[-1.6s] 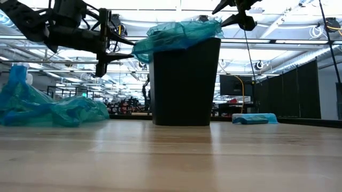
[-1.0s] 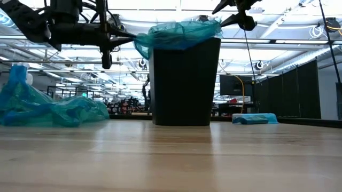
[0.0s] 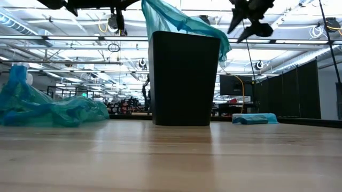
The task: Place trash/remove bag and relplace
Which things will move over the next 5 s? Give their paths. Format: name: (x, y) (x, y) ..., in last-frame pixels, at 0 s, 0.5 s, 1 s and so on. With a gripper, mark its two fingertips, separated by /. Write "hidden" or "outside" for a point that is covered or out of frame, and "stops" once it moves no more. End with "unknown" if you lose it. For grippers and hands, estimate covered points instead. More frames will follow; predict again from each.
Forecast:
teal bag filled with trash: (182, 54) (182, 55) (182, 55) (182, 53) (184, 48) (184, 49) (183, 52) (184, 54) (184, 55) (183, 58) (181, 58)
robot's left gripper: outside (147, 1)/(147, 1) (147, 3)/(147, 3) (151, 4)/(151, 4) outside (176, 2)/(176, 2) (176, 5)/(176, 5) (176, 6)/(176, 6) (177, 9)/(177, 9) (177, 13)/(177, 13) (180, 8)/(180, 7)
robot's right gripper: (227, 33)/(236, 42) (242, 67)/(249, 74) (223, 57)/(224, 66) (206, 31)/(205, 42) (191, 1)/(189, 12) outside/(176, 10) (175, 7)/(176, 18) (174, 7)/(174, 18) (173, 9)/(174, 20) (169, 15)/(171, 25) (166, 16)/(166, 16)

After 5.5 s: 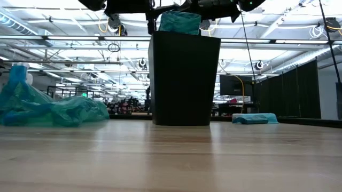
teal bag filled with trash: (181, 57) (182, 50) (189, 34) (198, 16) (216, 16) (240, 46) (259, 73) (268, 89) (276, 100) (272, 98) (271, 97)
robot's left gripper: (179, 4)/outside (169, 2)/outside (151, 8)/outside (131, 26)/(132, 18) (123, 29)/(125, 22) (119, 34)/(121, 27) (113, 38)/(115, 31) (107, 47)/(110, 40) (105, 42)/(108, 34) (105, 44)/(108, 37) (107, 51)/(111, 45)
robot's right gripper: (166, 15)/(166, 15) (169, 10)/(169, 10) outside outside outside outside (262, 27)/(262, 27) (263, 70)/(263, 70) (279, 91)/(279, 91) (270, 74)/(274, 76) (278, 61)/(289, 66)

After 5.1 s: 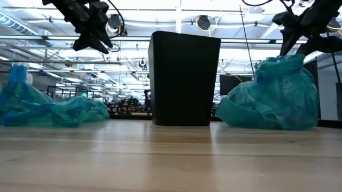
empty teal bag: (45, 106) (45, 106) (45, 106) (45, 106) (46, 105) (51, 102) (88, 83) (109, 55) (142, 30) (175, 8) (189, 5)
robot's left gripper: (108, 53)/(112, 48) (112, 47)/(113, 40) (80, 58)/(76, 51) (39, 78)/(29, 74) (32, 89)/(19, 89) (34, 82)/(34, 82) (85, 41)/(85, 41) (110, 10)/(110, 10) outside outside outside
robot's right gripper: (280, 60)/(291, 65) (280, 40)/(289, 47) (279, 30)/(287, 37) (279, 30)/(287, 38) (279, 30)/(287, 38) (279, 30)/(287, 38) (276, 29)/(284, 36) (273, 28)/(281, 36) (261, 34)/(269, 42) (231, 25)/(236, 36) outside

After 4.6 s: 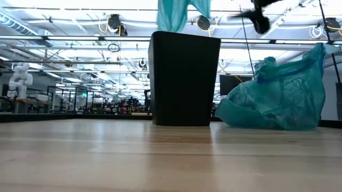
empty teal bag: (181, 4) (191, 5) (211, 6) (175, 3) (171, 5) (182, 3) (181, 2) (173, 1) (173, 2) (187, 6) (191, 11)
robot's right gripper: (224, 11)/(228, 22) outside outside outside outside outside outside outside outside outside outside

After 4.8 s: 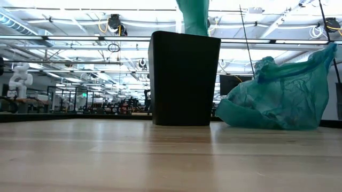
empty teal bag: (193, 9) (188, 14) (182, 20) (177, 25) (176, 26) (175, 27) (171, 27) (174, 29) (177, 31) (177, 34) (177, 37)
robot's left gripper: outside outside outside (141, 1)/(141, 1) outside outside outside outside (146, 6)/(146, 6) (151, 21)/(151, 21) (154, 29)/(154, 29)
robot's right gripper: outside outside outside outside (187, 7)/(191, 15) (195, 37)/(201, 43) (175, 16)/(178, 26) (175, 43)/(180, 50) (197, 9)/(200, 17) outside/(201, 2) outside

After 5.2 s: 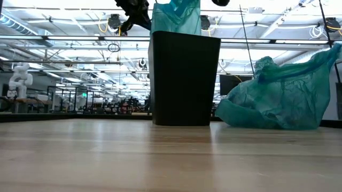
empty teal bag: (177, 38) (180, 41) (180, 42) (178, 31) (178, 45) (176, 61) (175, 66) (177, 65) stops
robot's left gripper: (153, 30)/(153, 30) (153, 29)/(153, 29) (143, 32)/(143, 32) (129, 7)/(129, 7) (127, 38)/(127, 38) (130, 53)/(130, 53) (124, 65)/(124, 65) (122, 60)/(123, 60) (129, 60)/(130, 60) stops
robot's right gripper: outside outside/(183, 2) (196, 16)/(196, 16) outside (209, 28)/(209, 28) (207, 57)/(207, 57) (216, 65)/(216, 65) (220, 56)/(220, 56) (216, 55)/(217, 56) (220, 46)/(225, 49) (197, 22)/(199, 28)

